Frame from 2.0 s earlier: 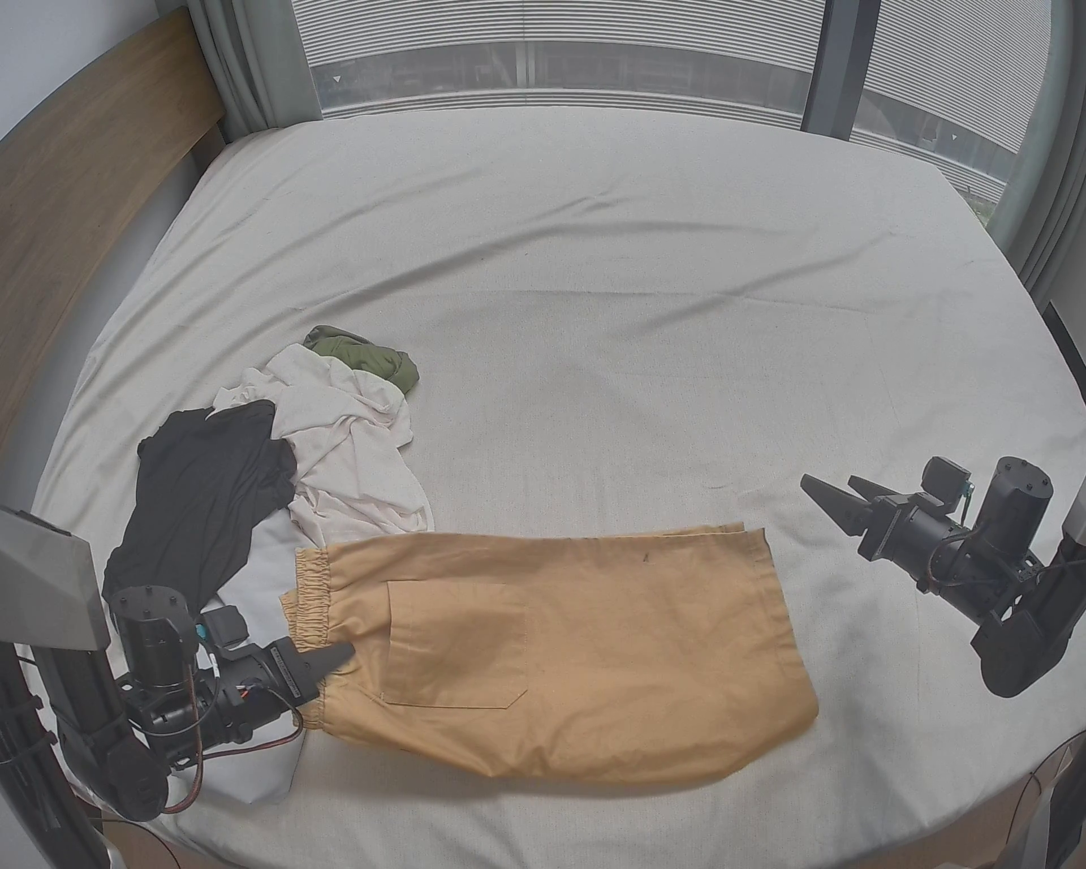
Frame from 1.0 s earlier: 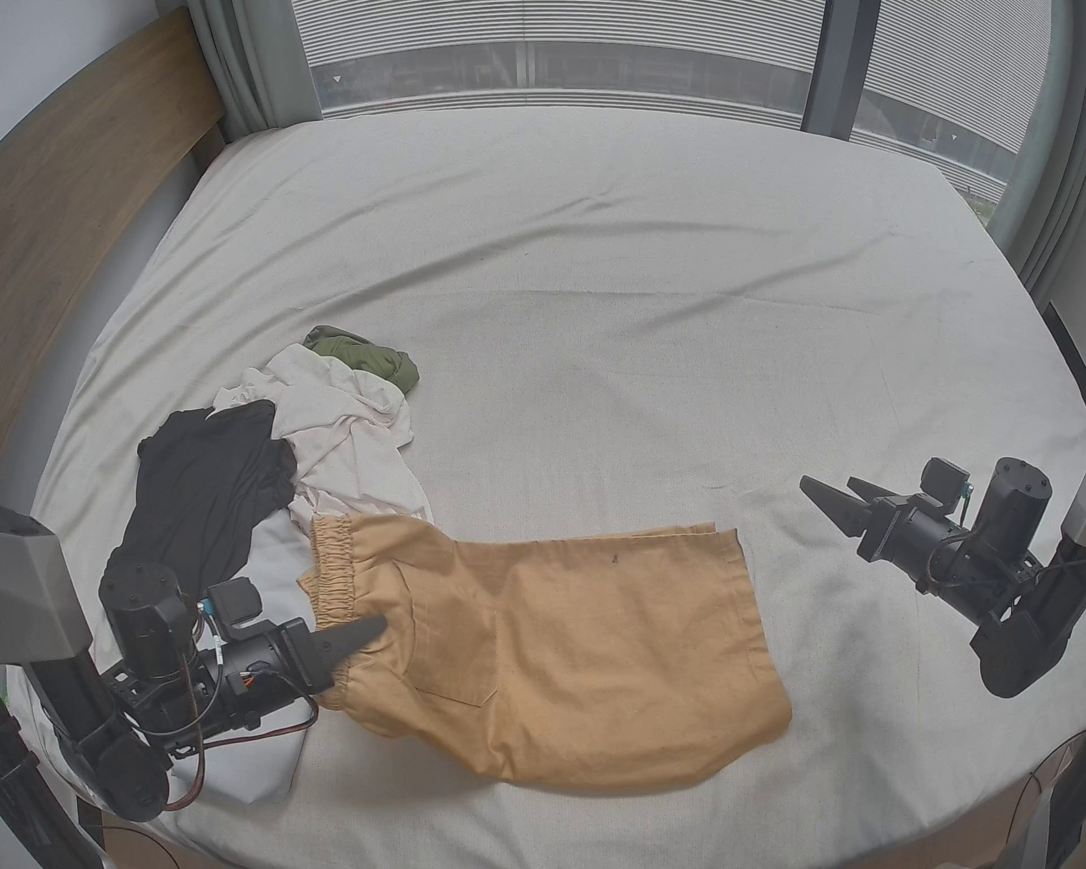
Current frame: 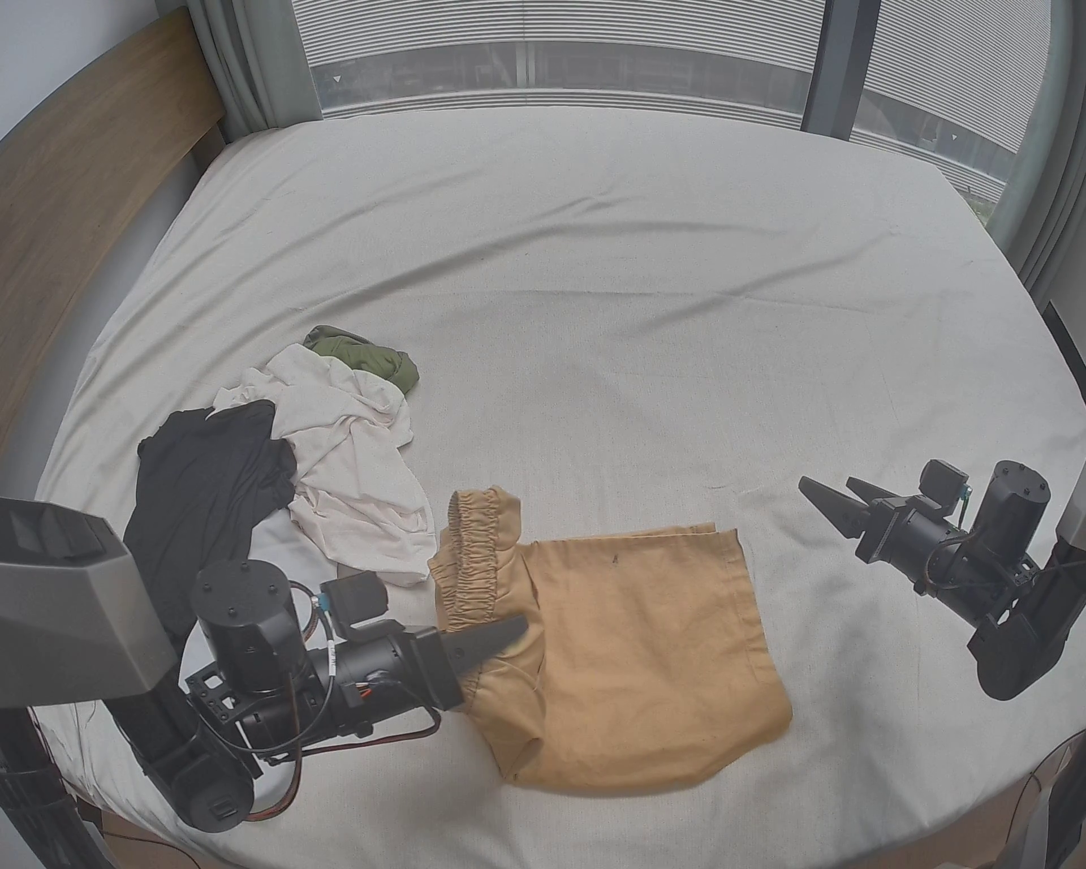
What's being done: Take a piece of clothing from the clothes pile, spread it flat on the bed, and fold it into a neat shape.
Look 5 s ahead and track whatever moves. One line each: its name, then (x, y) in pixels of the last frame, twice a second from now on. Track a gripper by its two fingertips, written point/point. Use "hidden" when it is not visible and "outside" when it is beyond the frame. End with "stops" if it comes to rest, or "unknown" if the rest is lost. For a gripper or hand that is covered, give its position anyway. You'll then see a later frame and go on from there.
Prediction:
tan shorts: (611, 652) (630, 652) (637, 654) (645, 656) (653, 659) stops
robot's left gripper: (520, 619)/(529, 619) (602, 622)/(611, 623) (663, 638)/(673, 639) (701, 656)/(711, 657) (709, 665)/(719, 667) (696, 660)/(729, 664) (670, 642)/(743, 649) (553, 570)/(623, 568) (385, 501)/(442, 504) (344, 538)/(413, 578) (345, 569)/(413, 615)
robot's right gripper: (805, 478)/(851, 478) (805, 477)/(851, 477) (805, 476)/(851, 476) (804, 477)/(850, 477) (804, 477)/(850, 477) (804, 477)/(850, 477) (803, 478)/(850, 478) (804, 491)/(850, 490) (810, 514)/(856, 511) (803, 562)/(852, 552) (780, 662)/(833, 636)

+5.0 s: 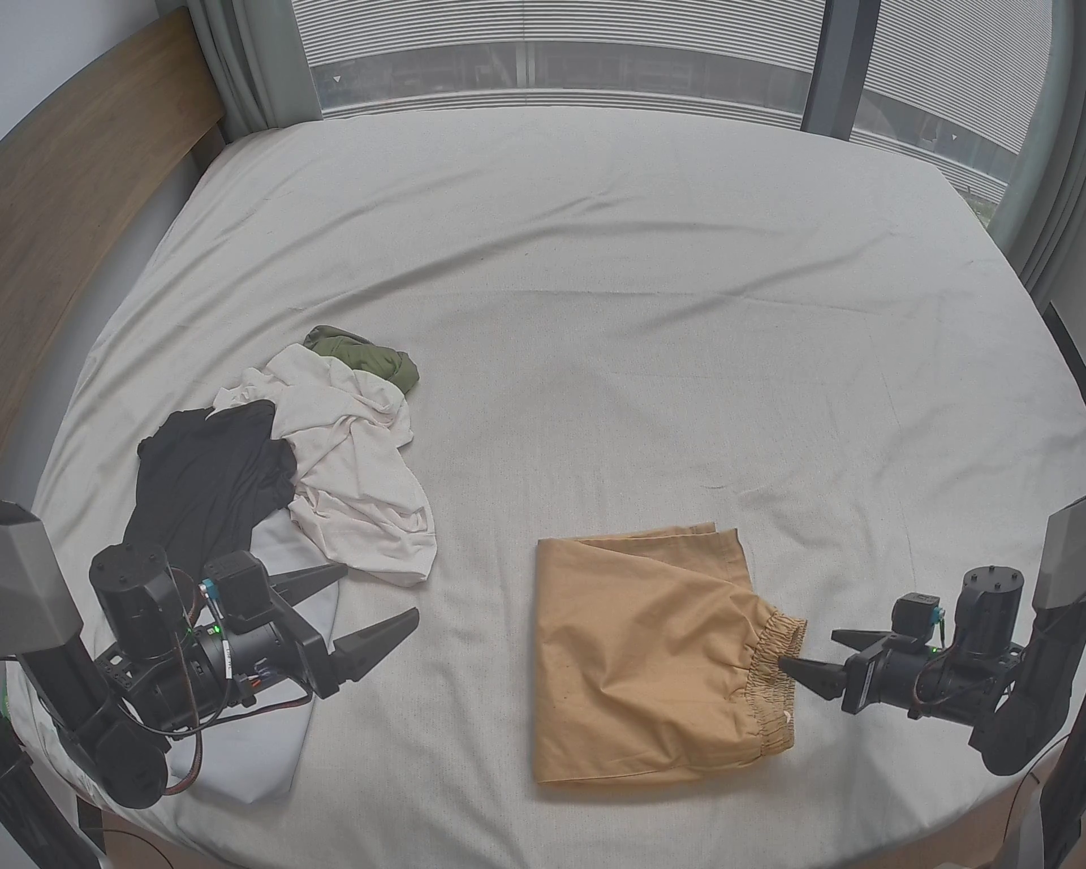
tan shorts: (658, 660) (658, 660) (658, 660) (658, 661) (657, 662) (652, 664) (648, 665) (653, 642) (663, 570) (664, 481) (665, 383)
robot's right gripper: (780, 662)/(833, 636) (757, 706)/(805, 678) (735, 721)/(782, 696) (709, 708)/(751, 696) (697, 723)/(738, 711) (715, 722)/(722, 720) (707, 721)/(714, 718) (706, 644)/(712, 640) (706, 537)/(710, 535) (692, 431)/(698, 433) (697, 319)/(704, 325)

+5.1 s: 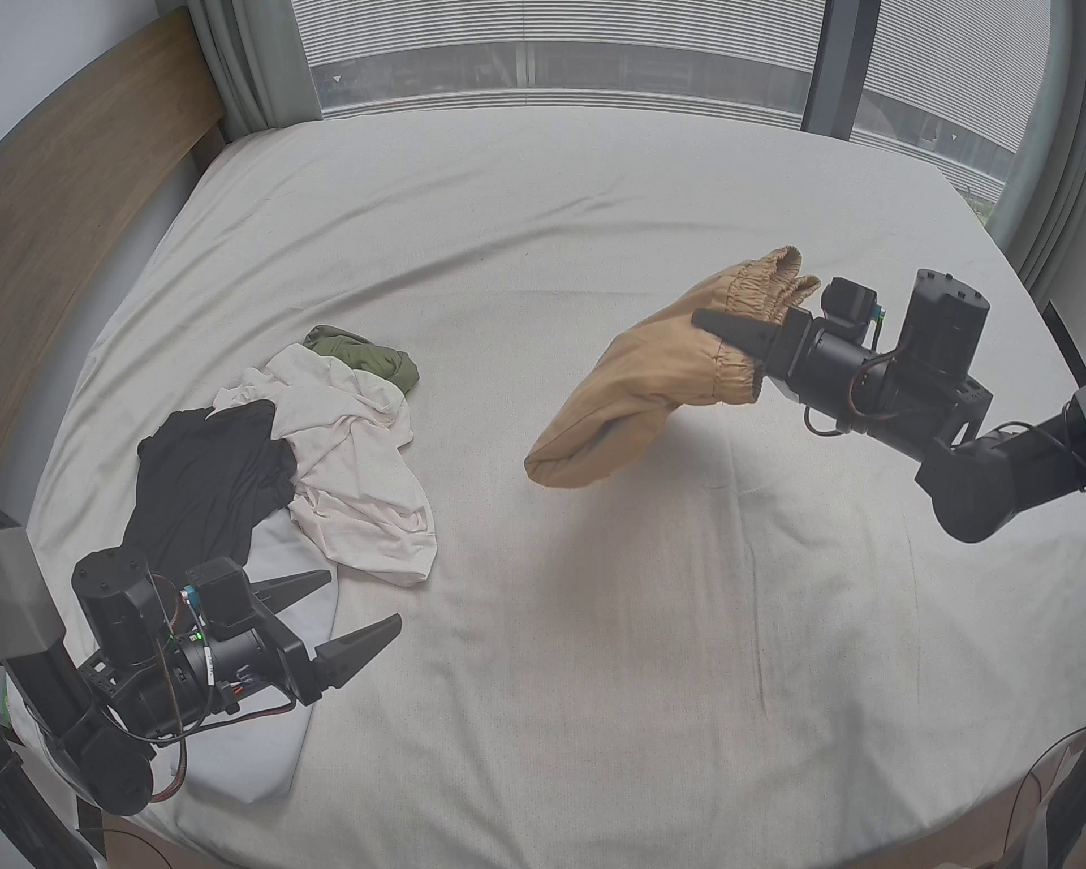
tan shorts: (665, 363) (655, 311) (644, 299) (639, 337) (647, 378) (651, 384) stops
robot's left gripper: (329, 575)/(396, 621) (329, 577)/(396, 623) (330, 583)/(396, 630) (329, 587)/(396, 634) (331, 587)/(397, 635) (331, 588)/(397, 635) (332, 580)/(399, 627) (362, 592)/(426, 661) (300, 575)/(339, 668) (222, 657)/(240, 771) (128, 678)/(149, 764)
robot's right gripper: (697, 301)/(704, 307) (682, 253)/(689, 260) (673, 227)/(681, 234) (658, 348)/(666, 353) (677, 413)/(686, 417) (666, 414)/(712, 435) (712, 474)/(765, 493) (805, 427)/(851, 446) (914, 435)/(932, 442) (1021, 448)/(1012, 435) outside

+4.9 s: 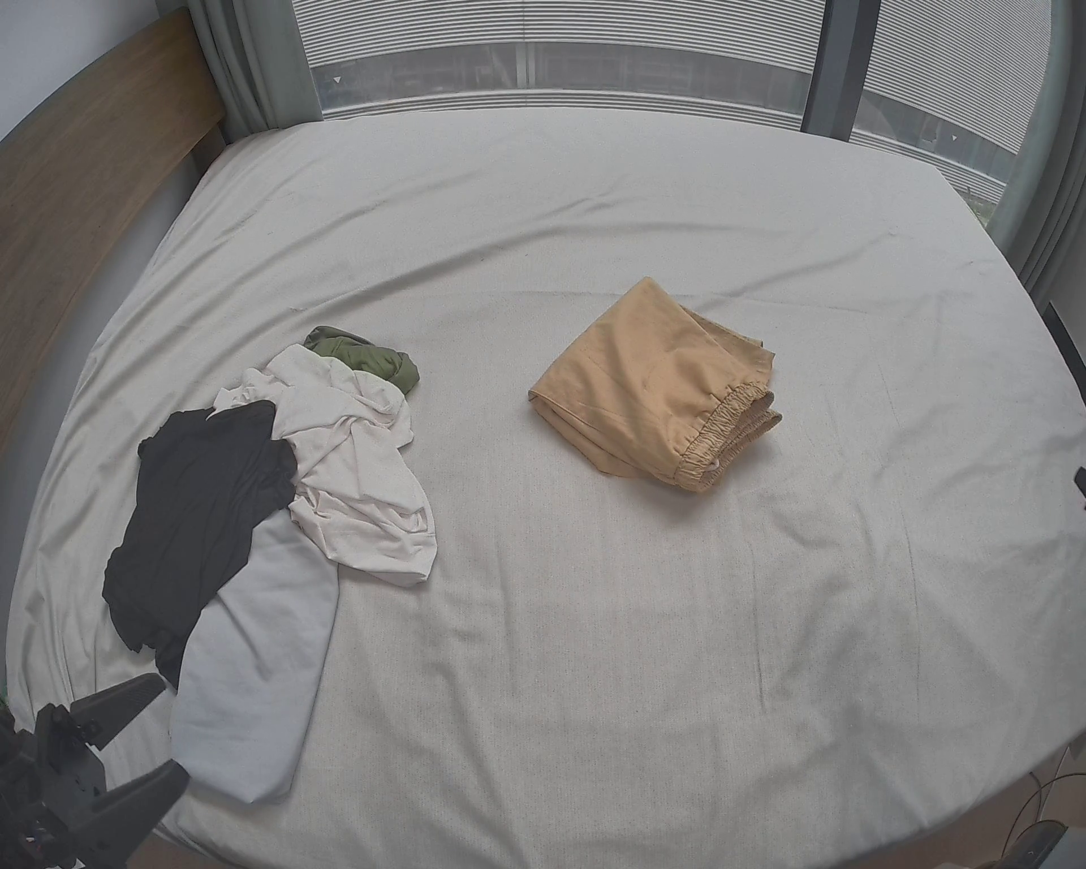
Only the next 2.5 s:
robot's left gripper: (149, 678)/(170, 768) (92, 706)/(130, 785) (84, 731)/(152, 797) (43, 718)/(114, 762) (48, 727)/(125, 771) (48, 727)/(125, 771)
robot's right gripper: outside (1070, 701)/outside (1029, 711)/(1083, 675) (1031, 718)/(1085, 677) (1028, 724)/(1081, 678) (1023, 725)/(1081, 685)

